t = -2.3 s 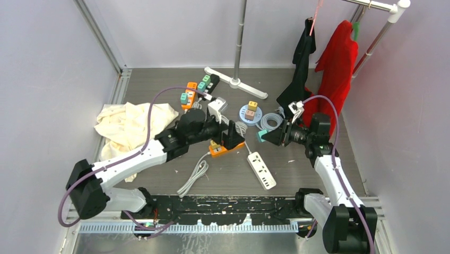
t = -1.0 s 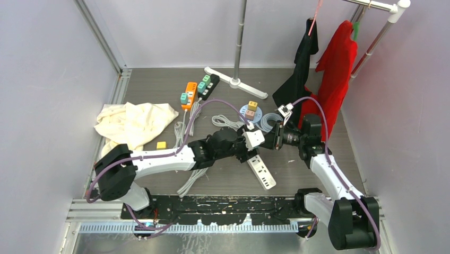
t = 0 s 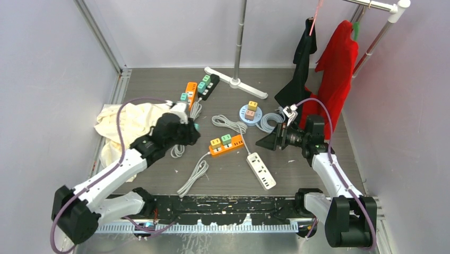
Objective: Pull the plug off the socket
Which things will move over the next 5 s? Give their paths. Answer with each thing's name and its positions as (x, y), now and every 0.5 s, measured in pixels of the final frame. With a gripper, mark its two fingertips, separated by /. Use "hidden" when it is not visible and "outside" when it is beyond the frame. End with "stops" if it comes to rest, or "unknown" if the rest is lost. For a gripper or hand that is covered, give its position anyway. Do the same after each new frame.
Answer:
teal plug adapter: (195, 128) hidden hidden hidden (159, 145) (159, 144) hidden hidden (159, 144) stops
robot's left gripper: (190, 133)/(198, 134) (156, 154)/(164, 150) (152, 151)/(160, 147) (157, 150)/(165, 146) (153, 151)/(167, 145) (164, 134)/(177, 128) (204, 142)/(218, 147) (240, 155)/(247, 175) (245, 154)/(250, 176) (251, 155)/(255, 178) (253, 156)/(256, 179)
robot's right gripper: (256, 142)/(263, 139) (257, 145)/(265, 141) (257, 145)/(265, 142) (257, 145)/(265, 141) (257, 145)/(265, 141) (261, 149)/(268, 140) (262, 156)/(268, 145) (262, 158)/(269, 147) (261, 155)/(270, 146) (261, 151)/(271, 143) (261, 150)/(271, 143)

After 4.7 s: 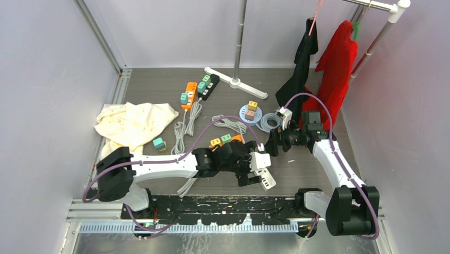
white power strip: (262, 171) (262, 171) (262, 171) (262, 171) (262, 171) (262, 171) (267, 171) (268, 162) (264, 146) (248, 116) (226, 89)
robot's left gripper: (254, 156)/(257, 179) (254, 156)/(256, 179) (258, 154)/(259, 176) (263, 151)/(262, 174) (259, 147)/(255, 169) (261, 154)/(254, 173) (259, 159)/(255, 173) (256, 154)/(254, 165) (251, 135)/(253, 146) (231, 104)/(238, 113) (211, 95)/(220, 102)
robot's right gripper: (261, 151)/(271, 143) (261, 150)/(272, 143) (264, 149)/(275, 143) (265, 149)/(277, 143) (266, 147)/(278, 141) (269, 146)/(283, 141) (270, 145)/(285, 140) (270, 139)/(282, 136) (269, 133)/(279, 130) stops

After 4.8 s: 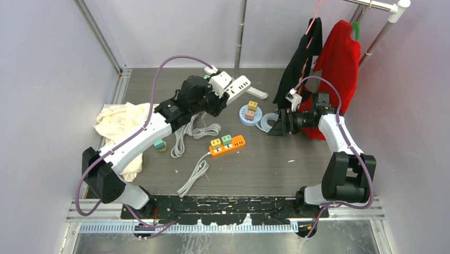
white power strip: (233, 91) (211, 83) (194, 89) (185, 104) (181, 112) (179, 115) (177, 117) (166, 116) (157, 118) (155, 120) (154, 121)
robot's left gripper: (217, 96)/(225, 104) (196, 90)/(206, 97) (180, 97)/(190, 101) (173, 111)/(183, 113) (172, 117)/(182, 117) (172, 120)/(182, 120) (170, 122)/(179, 122) (160, 123)/(170, 122) (148, 124)/(159, 123) (142, 116)/(161, 112) (155, 117)/(172, 113)
robot's right gripper: (268, 134)/(278, 131) (268, 134)/(277, 132) (267, 135)/(276, 132) (267, 135)/(276, 132) (267, 135)/(276, 132) (267, 135)/(276, 132) (266, 136)/(275, 132) (265, 135)/(275, 132) (264, 136)/(273, 132) (263, 134)/(271, 127) (259, 136)/(264, 125)

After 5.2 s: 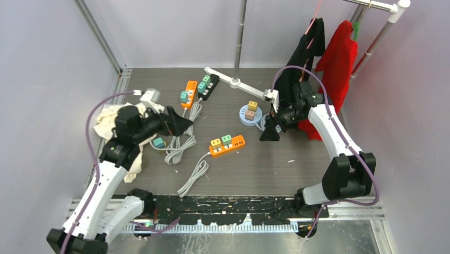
orange power strip: (227, 146) (227, 146) (228, 146) (230, 145) (245, 155) (257, 163) stops
green plug adapter: (226, 139) (226, 139) (227, 139) (228, 139) (245, 148) (258, 156) stops
yellow plug adapter: (216, 143) (216, 143) (217, 143) (218, 144) (234, 151) (247, 158) stops
robot's left gripper: (178, 119)/(192, 121) (207, 135)/(219, 149) (210, 138)/(219, 149) (217, 140)/(219, 144) (236, 150)/(237, 155) (248, 155)/(249, 160) (245, 148)/(249, 162) (246, 151)/(248, 158) (248, 156)/(249, 161) stops
robot's right gripper: (260, 139)/(264, 127) (262, 149)/(266, 134) (261, 150)/(265, 134) (260, 152)/(265, 136) (264, 160)/(263, 142) (263, 161)/(261, 146) (258, 161)/(256, 148) (256, 159)/(254, 152) stops

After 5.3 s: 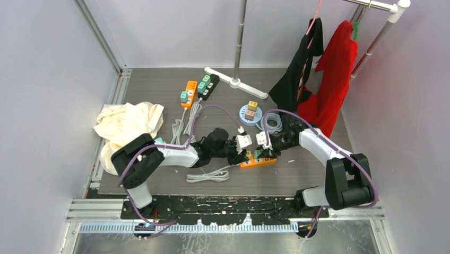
green plug adapter: (259, 154) (259, 154) (259, 154) (259, 154) (262, 153) (267, 151) (263, 141) (263, 136) (263, 133) hidden hidden
robot's left gripper: (247, 154)/(248, 159) (246, 153)/(247, 159) (247, 155)/(248, 160) (247, 157)/(249, 162) (244, 157)/(246, 162) (241, 150)/(247, 163) (240, 134)/(250, 150) (239, 122)/(254, 132) (247, 126)/(262, 137) (252, 131)/(263, 139) (255, 133)/(262, 139)
robot's right gripper: (258, 157)/(257, 150) (256, 155)/(255, 149) (257, 159)/(256, 153) (259, 161)/(258, 155) (263, 149)/(262, 143) (265, 152)/(266, 146) (263, 140)/(266, 138) (259, 129)/(261, 130) stops

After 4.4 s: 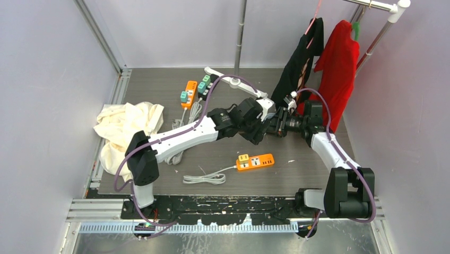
robot's left gripper: (251, 131)/(262, 139) (255, 133)/(262, 139) (232, 140)/(239, 145) (179, 133)/(187, 132) (165, 133)/(173, 131) (162, 136)/(171, 134) (163, 134)/(174, 132) (173, 125)/(187, 122) (187, 109)/(200, 115) (200, 126)/(211, 139) (222, 151)/(231, 171)
robot's right gripper: (258, 128)/(260, 130) (258, 128)/(260, 130) (256, 128)/(262, 133) (258, 129)/(264, 133) (259, 129)/(265, 133) (259, 129)/(265, 133) (259, 130)/(265, 133) (260, 134)/(267, 135) (268, 159)/(269, 144) (263, 169)/(257, 150) (251, 162)/(247, 150)

